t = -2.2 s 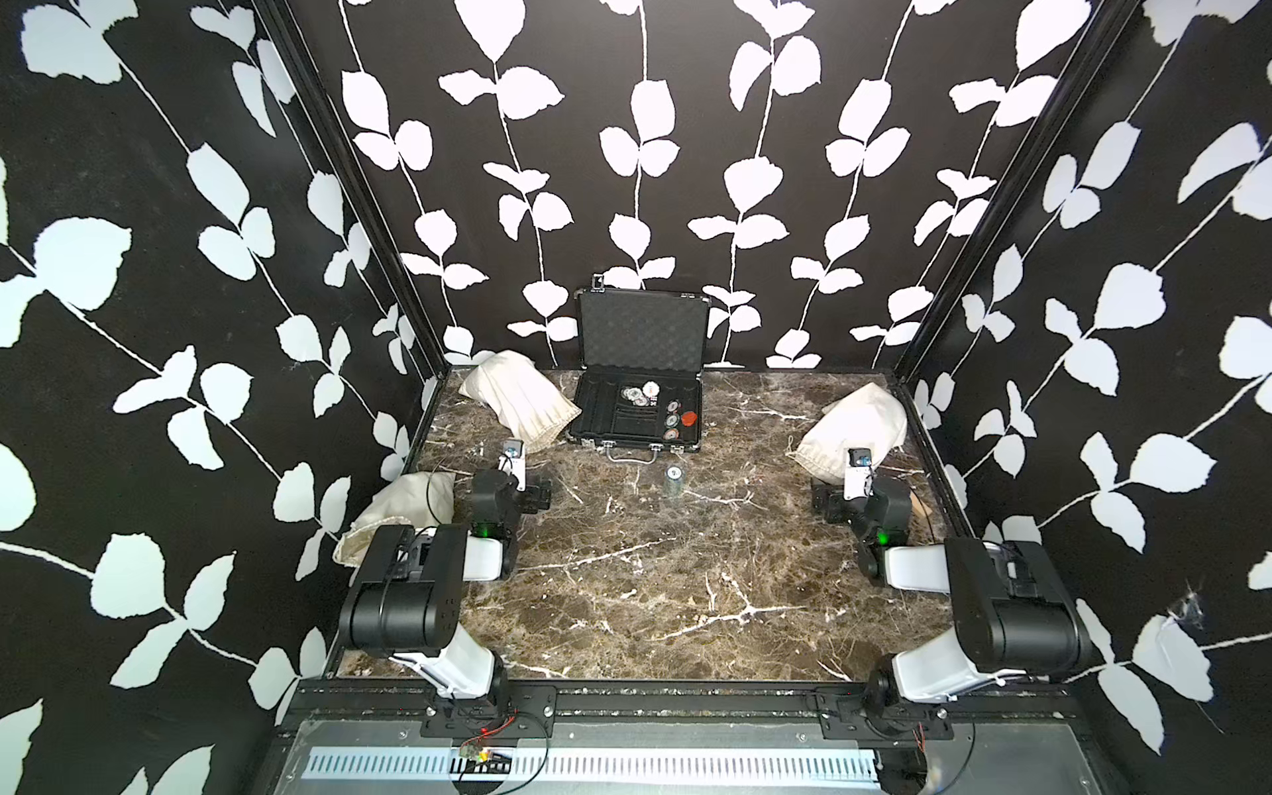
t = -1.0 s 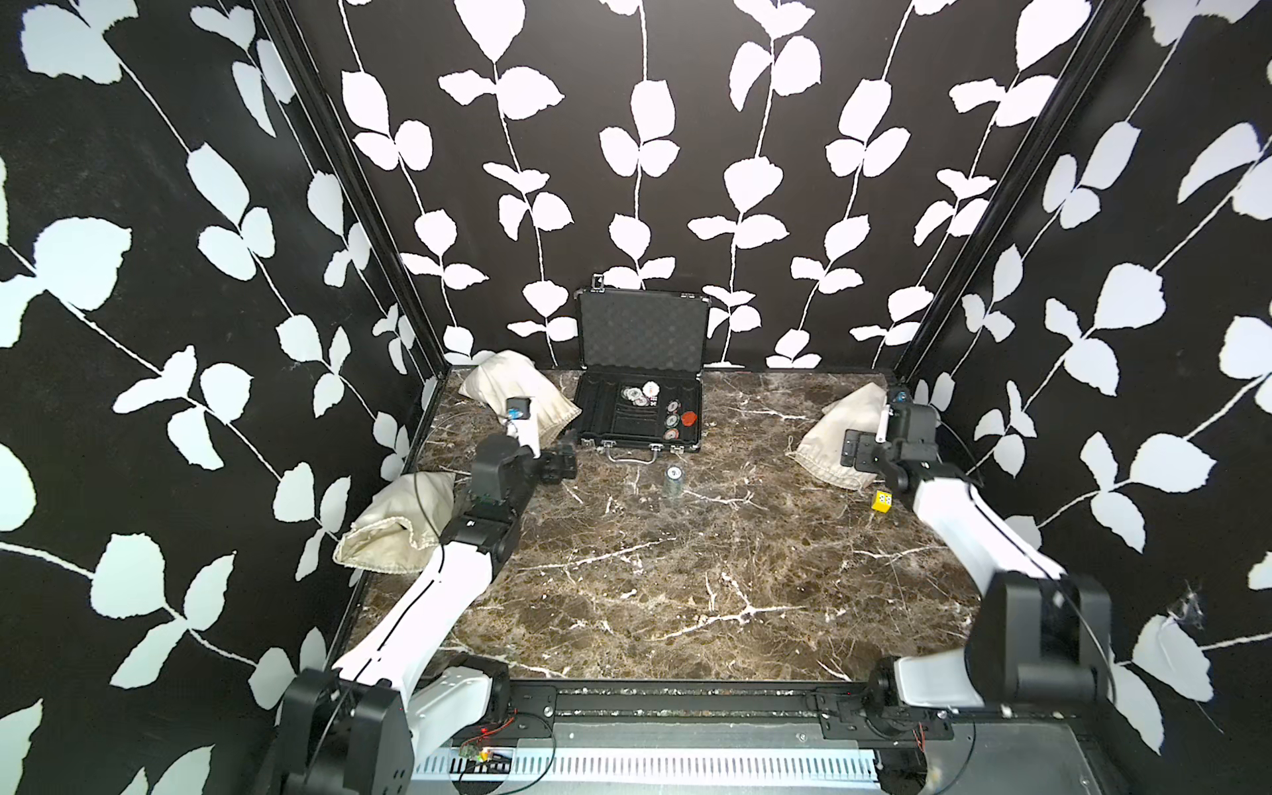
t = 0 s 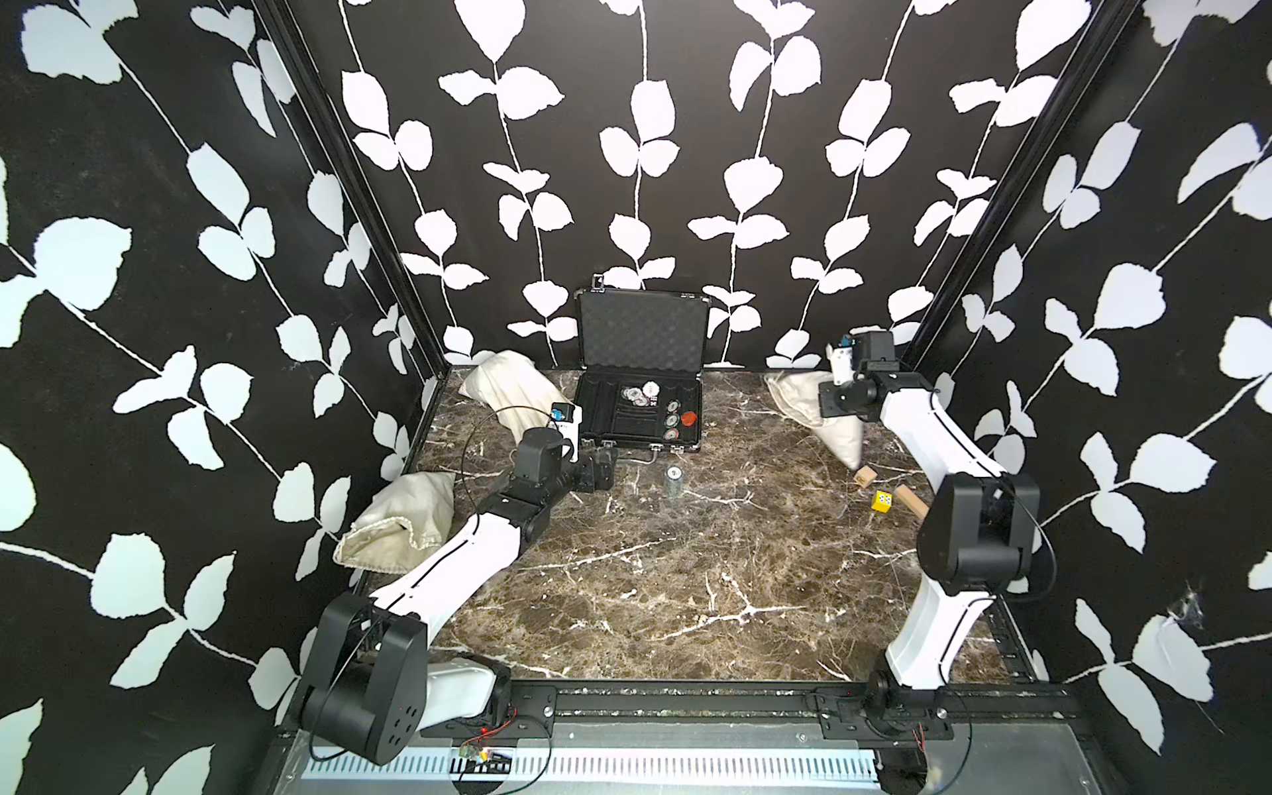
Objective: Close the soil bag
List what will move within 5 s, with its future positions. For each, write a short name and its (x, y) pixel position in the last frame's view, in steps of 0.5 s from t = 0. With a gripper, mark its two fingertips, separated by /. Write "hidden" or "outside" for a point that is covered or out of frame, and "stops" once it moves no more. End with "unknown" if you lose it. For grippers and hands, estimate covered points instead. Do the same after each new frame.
cream cloth drawstring bag: (821, 411) (749, 474) (727, 528) (716, 523) (710, 518) (712, 514) (723, 507) (722, 503) (715, 495) (706, 484) (708, 487)
left gripper: (612, 459)/(612, 485) (657, 483)/(649, 510) (698, 528)/(684, 552) (695, 549)/(682, 572) (686, 557)/(675, 579) (683, 542)/(675, 560) (698, 491)/(692, 501) (705, 473)/(699, 483) (685, 442)/(681, 451) (658, 402)/(656, 410) (663, 394)/(661, 402)
right gripper: (821, 396)/(821, 407) (773, 464)/(776, 477) (758, 542)/(764, 561) (737, 538)/(749, 566) (731, 535)/(743, 563) (738, 527)/(751, 555) (763, 509)/(779, 541) (722, 488)/(745, 529) (718, 477)/(742, 519) (727, 464)/(753, 511) (675, 442)/(695, 478)

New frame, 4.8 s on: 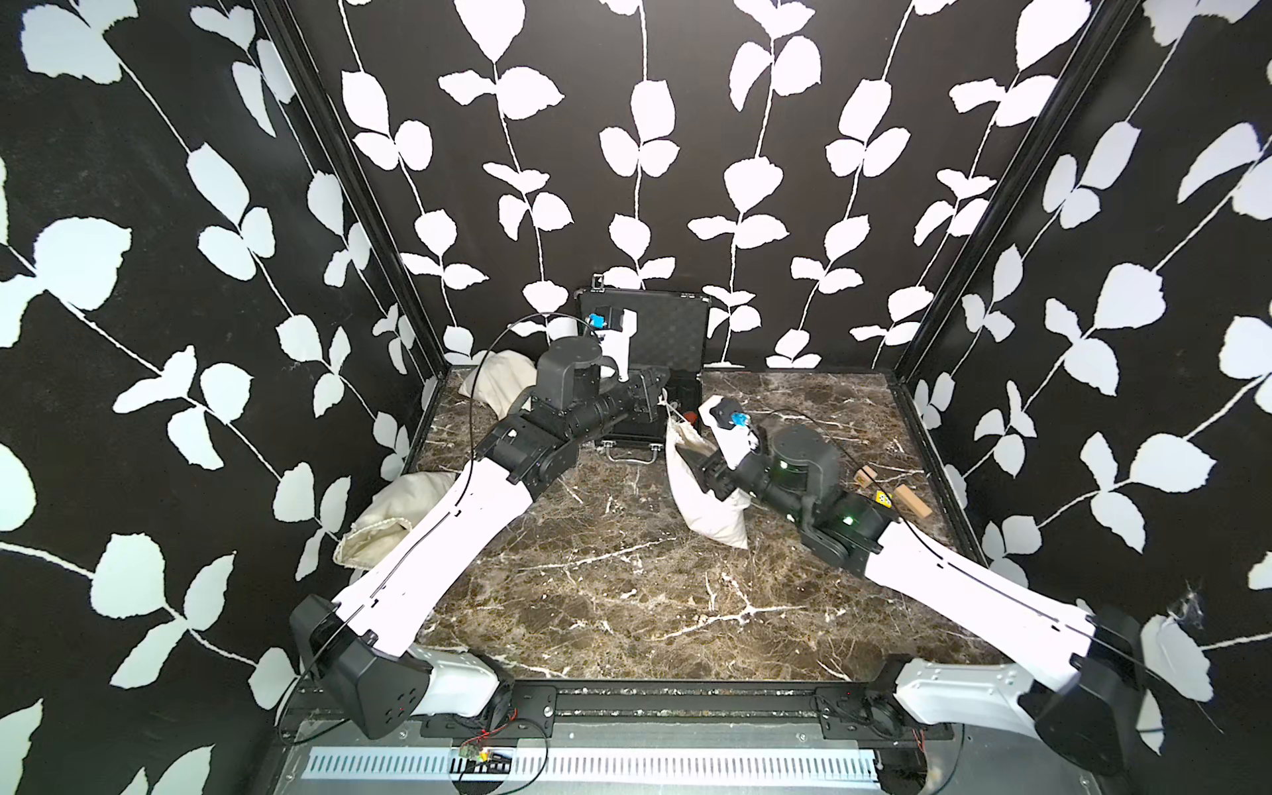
cream cloth drawstring bag: (708, 487) (713, 488) (754, 484) (801, 480) (775, 494) (777, 492) (780, 485) (763, 490) (754, 474) (742, 467) (743, 461)
left gripper: (662, 396)/(660, 403) (662, 386)/(660, 394) (657, 375)/(655, 383) (654, 389)/(652, 397) (667, 393)/(665, 401) (685, 384)/(683, 392) (679, 396)/(677, 404) (672, 401)/(670, 409) (649, 385)/(647, 393) (644, 419)/(642, 427) (643, 406)/(641, 414)
right gripper: (678, 449)/(704, 489) (690, 439)/(702, 466) (740, 440)/(746, 453) (768, 451)/(776, 466) (734, 470)/(750, 496) (722, 461)/(742, 491) (759, 456)/(768, 472) (771, 446)/(777, 456) (769, 427)/(775, 437) (754, 448)/(760, 458) (756, 432)/(762, 442)

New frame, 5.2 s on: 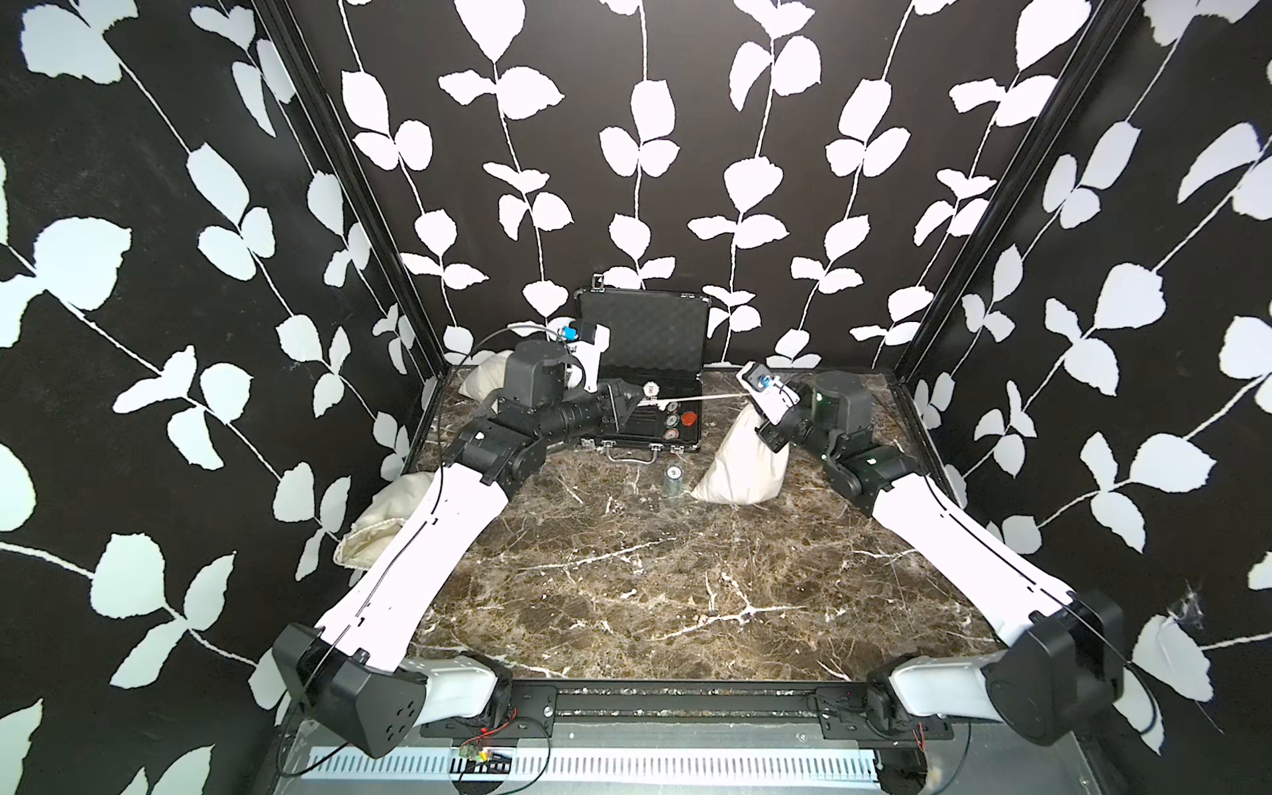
cream cloth drawstring bag: (743, 459) (745, 435) (761, 483) stops
cream cloth drawstring bag: (519, 399) (519, 399) (519, 399) (519, 399) (519, 403) (520, 422) (562, 452) (658, 470) (691, 491) (683, 501) (681, 499)
left gripper: (642, 399)/(640, 407) (642, 384)/(640, 392) (612, 413)/(608, 437) (531, 399)/(537, 423) (537, 415)/(541, 439) (535, 415)/(535, 427) (572, 410)/(570, 423) (669, 457)/(661, 471) (711, 463)/(700, 477) (708, 468)/(695, 482) (693, 461)/(676, 480)
right gripper: (757, 425)/(763, 435) (763, 396)/(769, 405) (795, 439)/(801, 455) (831, 425)/(835, 449) (817, 459)/(827, 487) (808, 463)/(818, 494) (789, 470)/(803, 509) (776, 490)/(796, 532) (755, 498)/(778, 538) (726, 488)/(742, 522) (713, 470)/(731, 501)

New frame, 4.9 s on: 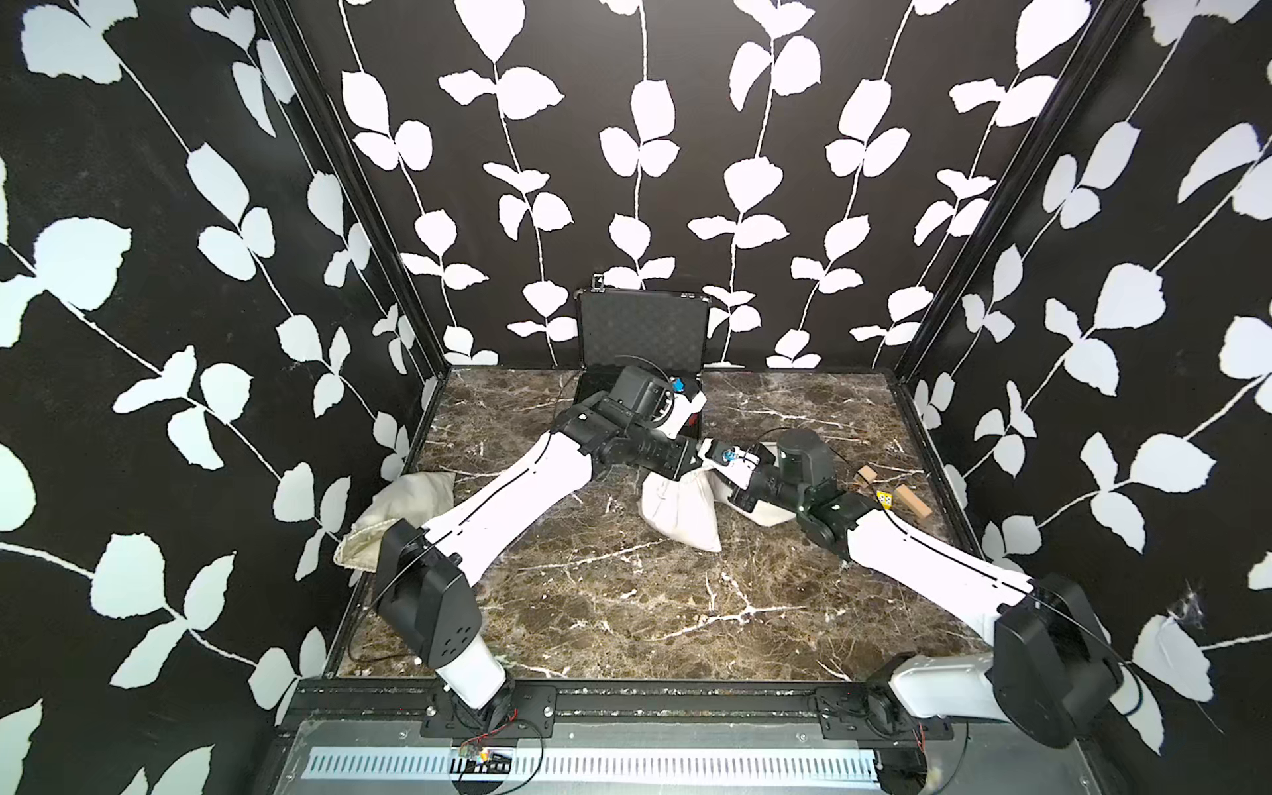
cream cloth drawstring bag: (682, 499) (681, 498) (684, 497) (684, 496) (677, 495) (677, 495) (676, 495) (680, 494) (681, 493) (680, 492) (713, 481)
left gripper: (698, 461)/(682, 479) (679, 470)/(655, 496) (694, 501)/(664, 527) (681, 487)/(657, 510) (673, 429)/(666, 441) (686, 411)/(682, 421) (689, 406)/(685, 416) (673, 390)/(670, 398) (651, 365)/(649, 371) (641, 366)/(639, 372) (627, 366)/(626, 372)
right gripper: (713, 471)/(731, 503) (711, 463)/(726, 491) (710, 463)/(724, 487) (714, 461)/(728, 487) (722, 459)/(740, 489) (694, 450)/(726, 487) (686, 430)/(714, 471) (695, 430)/(720, 471) (689, 435)/(718, 474) (683, 422)/(706, 457) (720, 408)/(732, 433)

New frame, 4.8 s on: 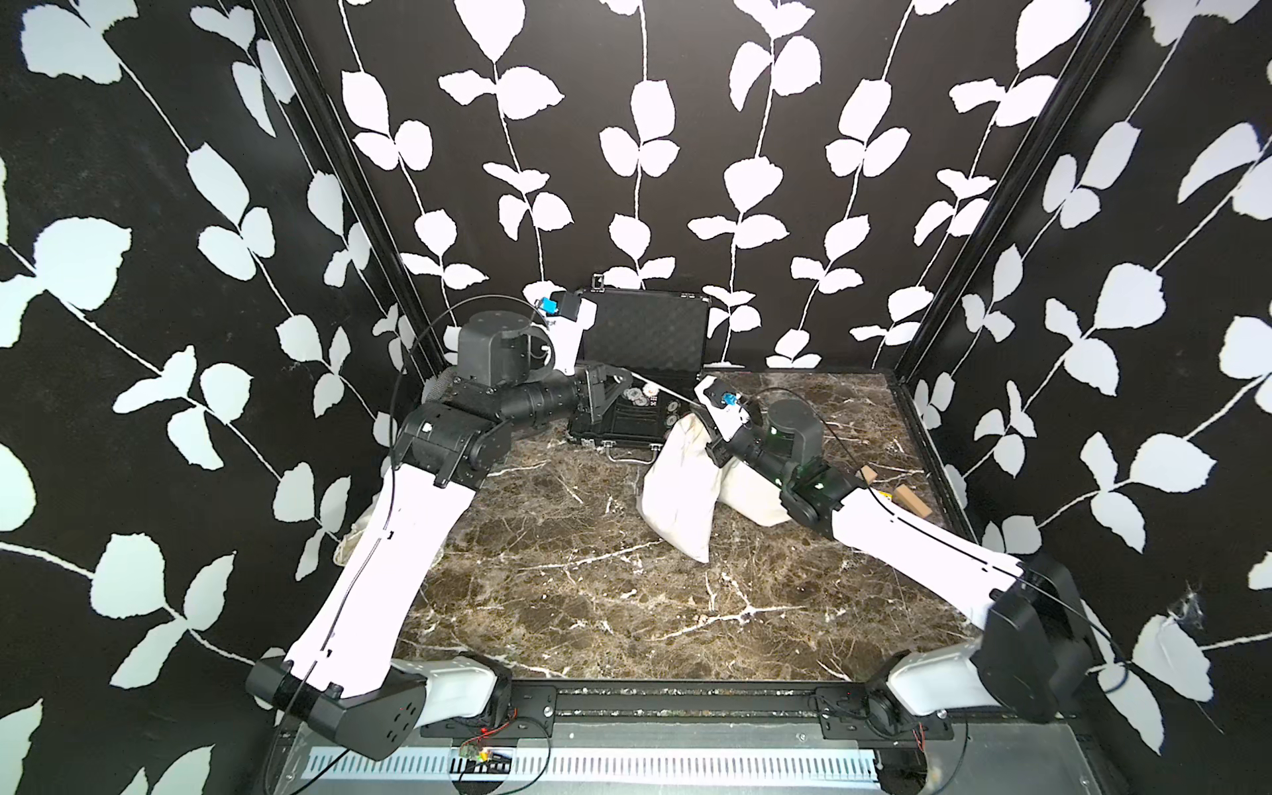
cream cloth drawstring bag: (682, 491) (756, 470) (774, 519) (758, 527) (745, 528) (743, 529) (734, 518) (713, 496) (698, 486) (689, 492) (676, 484)
left gripper: (630, 372)/(628, 378) (621, 356)/(619, 364) (577, 334)/(575, 342) (653, 422)/(638, 444) (706, 456)/(686, 482) (710, 462)/(695, 482) (698, 458)/(692, 468) (690, 438)/(685, 448) (683, 418)/(679, 428) (679, 409)/(676, 419) (674, 409)/(672, 419)
right gripper: (696, 415)/(710, 447) (753, 402)/(763, 417) (785, 463)/(791, 477) (761, 454)/(776, 484) (741, 452)/(765, 489) (737, 453)/(763, 491) (733, 452)/(758, 491) (727, 455)/(751, 491) (715, 462)/(741, 497) (695, 453)/(723, 492) (682, 427)/(702, 466)

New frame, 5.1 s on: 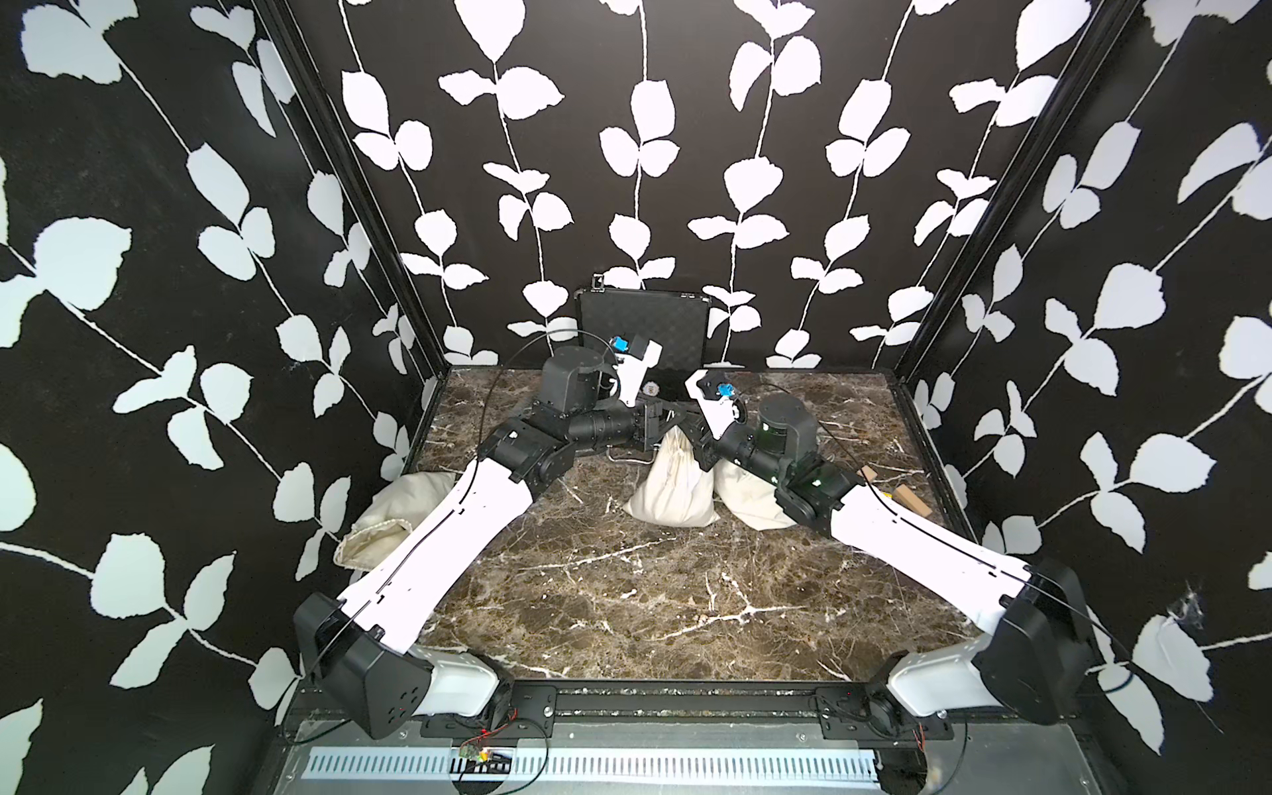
cream cloth drawstring bag: (674, 483) (674, 482) (674, 481) (684, 479) (737, 495) (755, 539) stops
cream cloth drawstring bag: (400, 523) (400, 523) (400, 523) (400, 523) (400, 523) (400, 523) (400, 523) (409, 517) (511, 503) (645, 503) (650, 493)
left gripper: (674, 409)/(672, 419) (661, 404)/(659, 414) (658, 401)/(656, 411) (672, 403)/(668, 413) (654, 415)/(646, 441) (531, 421)/(523, 467) (469, 483)/(461, 521) (449, 497)/(447, 511) (567, 485)/(560, 498) (693, 448)/(684, 465) (676, 437)/(660, 477)
right gripper: (680, 423)/(700, 463) (668, 412)/(691, 455) (677, 411)/(696, 446) (712, 415)/(723, 439) (783, 483)/(791, 499) (797, 469)/(807, 499) (785, 473)/(797, 505) (785, 477)/(797, 509) (777, 474)/(792, 512) (763, 482)/(781, 520) (743, 479)/(765, 517)

